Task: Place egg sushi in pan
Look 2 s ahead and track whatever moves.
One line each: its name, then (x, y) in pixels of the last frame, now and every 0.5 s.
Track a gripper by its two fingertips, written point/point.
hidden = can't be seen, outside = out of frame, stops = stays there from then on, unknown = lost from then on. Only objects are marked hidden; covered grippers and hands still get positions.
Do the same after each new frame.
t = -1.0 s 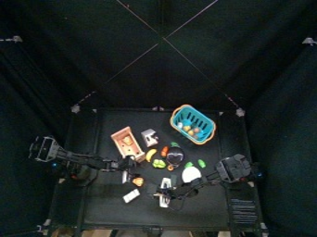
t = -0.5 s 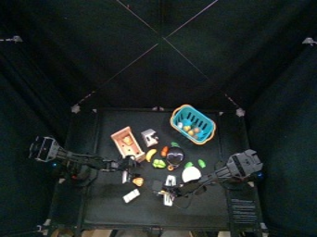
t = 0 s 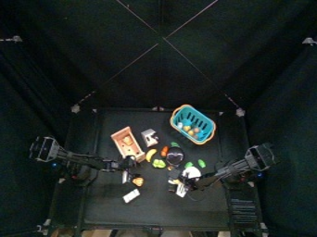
yellow egg sushi: (174, 182) (184, 177) (190, 174) stops
robot's right gripper: (173, 186)/(176, 178) (184, 182)/(188, 174) (187, 179)/(192, 172) stops

